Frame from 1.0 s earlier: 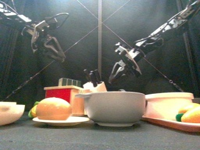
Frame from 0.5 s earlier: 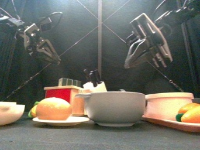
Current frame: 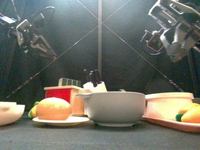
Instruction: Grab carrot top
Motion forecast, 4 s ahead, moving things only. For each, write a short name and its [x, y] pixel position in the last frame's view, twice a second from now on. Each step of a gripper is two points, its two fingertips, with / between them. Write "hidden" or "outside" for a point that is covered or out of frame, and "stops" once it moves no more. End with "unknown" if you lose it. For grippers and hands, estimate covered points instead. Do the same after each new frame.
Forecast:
orange toy carrot with green top: [192, 115] [192, 115] [192, 115] [192, 115] [194, 116] [196, 116] stops
left gripper: [56, 58]/[54, 59] [53, 63]/[51, 64] [52, 65]/[51, 65] [52, 66]/[50, 67] stops
right gripper: [173, 62]/[176, 62] [189, 88]/[194, 88] [189, 100]/[192, 97] [187, 109]/[188, 106] [184, 116]/[186, 111] [186, 122]/[185, 116] [186, 122]/[185, 118] [186, 122]/[185, 119] [186, 122]/[185, 120]

